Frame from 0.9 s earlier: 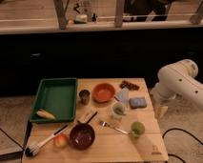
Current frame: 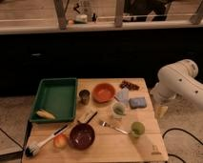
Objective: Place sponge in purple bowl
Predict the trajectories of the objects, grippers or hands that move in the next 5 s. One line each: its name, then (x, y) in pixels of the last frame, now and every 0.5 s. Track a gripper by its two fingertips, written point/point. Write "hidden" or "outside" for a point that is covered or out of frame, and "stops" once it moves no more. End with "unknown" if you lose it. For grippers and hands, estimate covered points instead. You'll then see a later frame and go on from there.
robot's right gripper: (158, 118)/(152, 95) (158, 118)/(152, 95) (154, 116)/(148, 94) (153, 115)/(147, 93) (151, 112)/(144, 92) (149, 110)/(142, 90) (148, 108)/(141, 89) (146, 108)/(140, 90) (145, 109)/(138, 92) (144, 111)/(137, 94) (144, 112)/(138, 95)

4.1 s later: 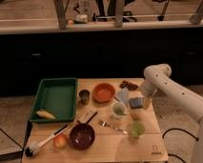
robot's right gripper: (145, 109)/(138, 92) (144, 111)/(137, 94) (144, 112)/(138, 95) (144, 113)/(138, 96) (144, 113)/(139, 98) (144, 111)/(140, 100) (144, 108)/(142, 103) (145, 105)/(145, 103) (146, 103)/(146, 102) (146, 103)/(145, 102) (145, 103)/(144, 101)

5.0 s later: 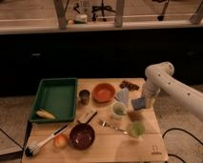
blue sponge: (140, 104) (139, 104) (139, 105) (138, 106) (138, 107) (137, 107) (137, 108) (136, 109) stops
robot's right gripper: (145, 103)/(144, 101) (142, 103)/(141, 101) (140, 103)/(138, 100) (140, 105)/(136, 99) (139, 106)/(134, 98) (139, 107)/(133, 96) (140, 107)/(134, 95) (142, 108)/(134, 92) (146, 112)/(137, 94) (145, 115)/(137, 96) (145, 115)/(136, 97)

